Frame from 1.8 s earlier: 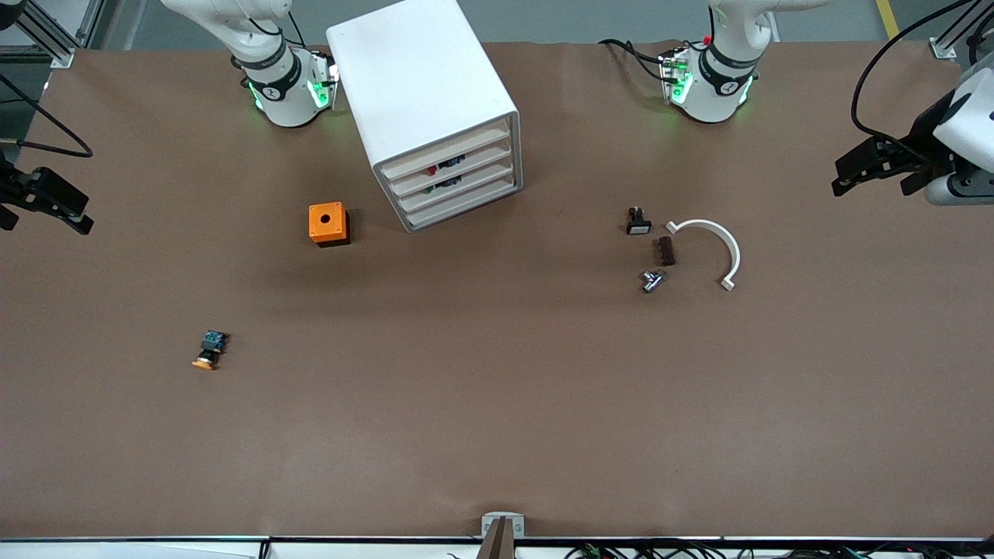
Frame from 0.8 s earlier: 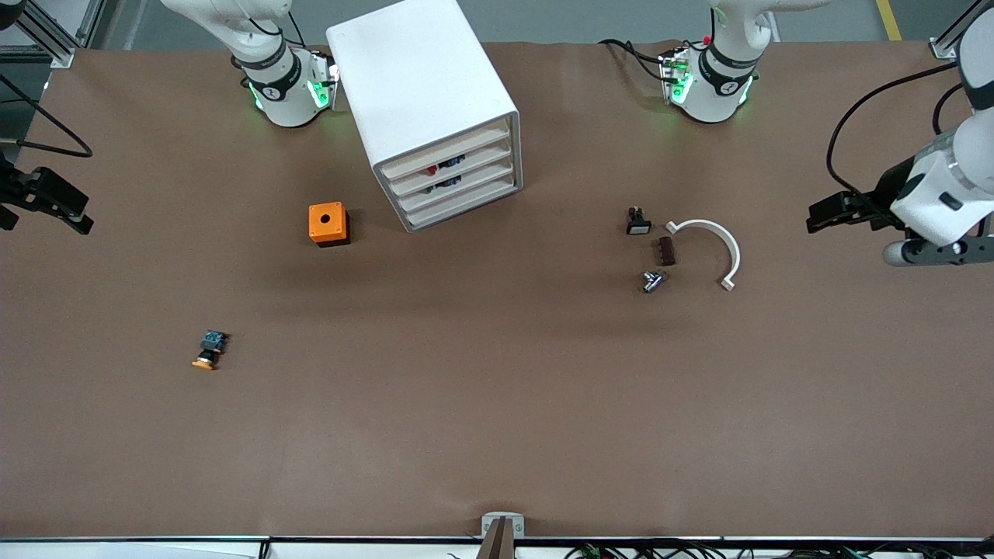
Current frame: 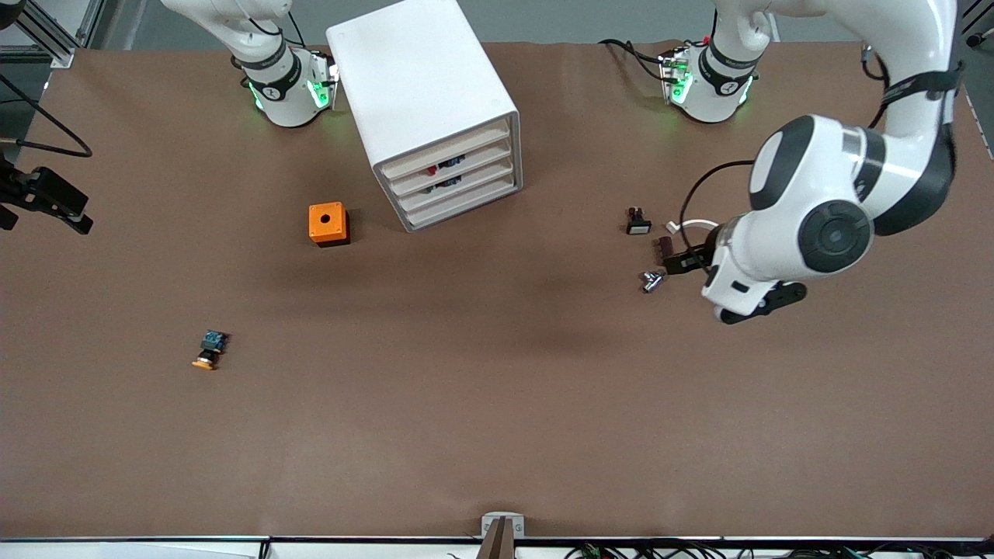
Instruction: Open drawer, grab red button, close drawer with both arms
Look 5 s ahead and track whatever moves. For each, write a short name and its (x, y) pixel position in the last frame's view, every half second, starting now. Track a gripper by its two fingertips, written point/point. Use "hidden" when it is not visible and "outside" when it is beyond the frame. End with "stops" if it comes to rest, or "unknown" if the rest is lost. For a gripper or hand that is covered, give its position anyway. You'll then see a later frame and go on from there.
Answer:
white cabinet drawer: (430, 124) (430, 124) (430, 124) (430, 124) (430, 124) (430, 124) (430, 124) (434, 133) (439, 146) (445, 160) (448, 168)
red push button: (446, 165) (446, 165) (446, 165) (446, 165) (446, 165) (446, 165) (446, 165) (449, 173) (455, 185) (461, 197) (464, 205)
robot's left gripper: (675, 261)/(724, 244) (597, 261)/(631, 227) (550, 247)/(567, 205) (515, 220)/(519, 182) (496, 193)/(499, 164) (492, 173)/(495, 149) (490, 156)/(491, 140) (488, 148)/(489, 143) (489, 149)/(489, 145) (497, 184)/(497, 179) (507, 211)/(508, 203)
robot's right gripper: (16, 224)/(86, 228) (16, 224)/(86, 228) (16, 224)/(86, 228) (16, 224)/(86, 228) (16, 224)/(86, 228) (16, 224)/(86, 228) (16, 224)/(86, 228) (16, 224)/(86, 228) (16, 224)/(85, 228) (16, 224)/(85, 228) (61, 215)/(122, 229)

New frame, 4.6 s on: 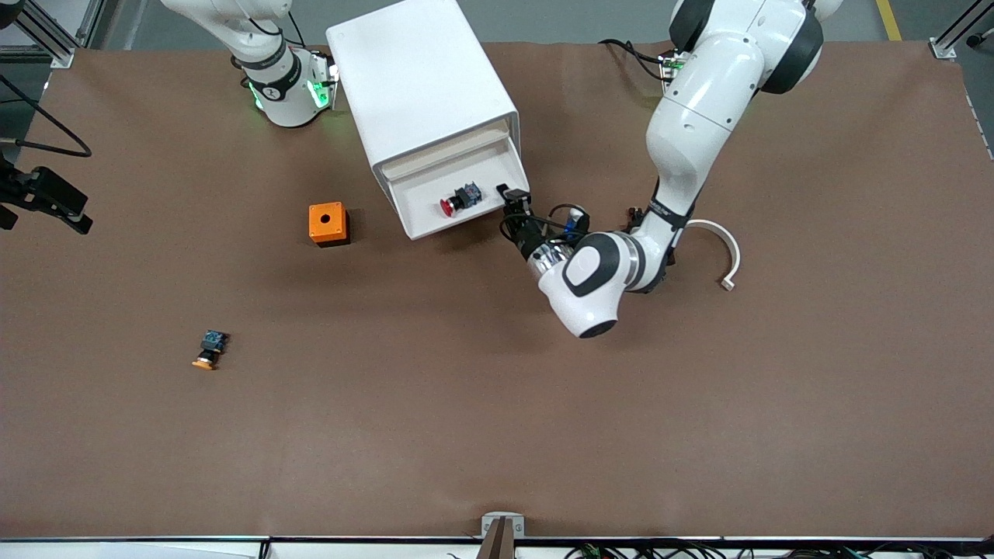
white cabinet drawer: (446, 161) (449, 169) (452, 177) stops
red push button: (461, 199) (464, 206) (467, 213) (469, 217) (469, 217) (469, 217) (469, 217) (469, 217) (468, 219) (437, 234) (346, 270)
robot's left gripper: (499, 189)/(499, 184) (507, 212)/(507, 203) (508, 245)/(519, 210) (526, 270)/(547, 231) (554, 295)/(583, 261) (556, 331)/(588, 300) (566, 345)/(603, 317) (565, 344)/(602, 316) (565, 346)/(601, 318) (556, 340)/(593, 314) (541, 328)/(581, 306)
robot's right gripper: (16, 223)/(86, 228) (74, 216)/(134, 231) (166, 242)/(216, 265) (242, 242)/(287, 271) (326, 213)/(362, 248) (394, 206)/(423, 242) (434, 197)/(461, 229) (458, 194)/(483, 224) (466, 205)/(478, 219) (454, 215)/(465, 229) (358, 251)/(373, 264)

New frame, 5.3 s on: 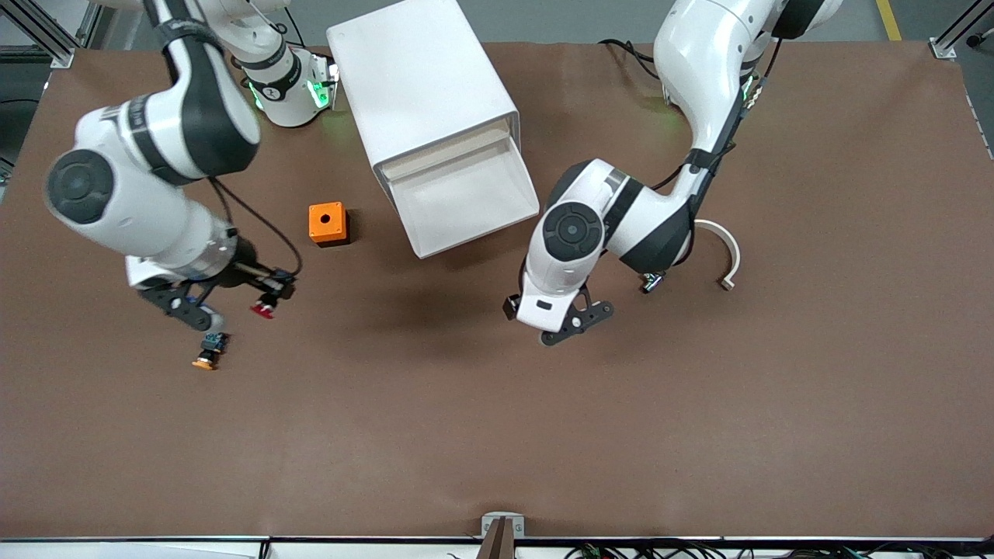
white cabinet drawer: (453, 182) (453, 182) (453, 182) (452, 177) (442, 153) (433, 132) (431, 127) stops
red push button: (267, 301) (257, 322) (246, 342) (239, 358) (245, 356) stops
robot's left gripper: (521, 312)/(562, 292) (493, 286)/(535, 269) (476, 267)/(518, 253) (459, 248)/(500, 233) (448, 225)/(487, 209) (439, 209)/(477, 192) (434, 194)/(470, 175) (435, 193)/(471, 173) (454, 227)/(491, 205) (528, 226)/(575, 208) (667, 196)/(725, 186)
robot's right gripper: (273, 281)/(291, 291) (223, 319)/(242, 324) (221, 348)/(238, 351) (234, 347)/(251, 350) (234, 345)/(256, 350) (204, 357)/(244, 363) (152, 342)/(200, 345) (109, 295)/(164, 298) (75, 251)/(136, 253) (43, 228)/(109, 231) (32, 226)/(99, 229)

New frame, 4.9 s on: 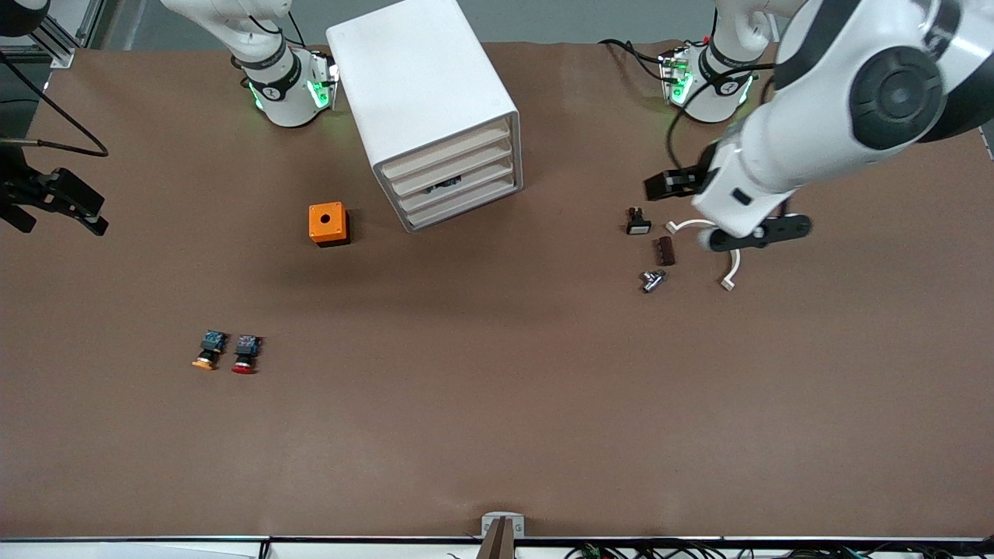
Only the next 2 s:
robot's left gripper: (649, 195)/(705, 185) (782, 189)/(843, 186) (824, 192)/(883, 190) (811, 184)/(871, 185) (824, 192)/(885, 191)

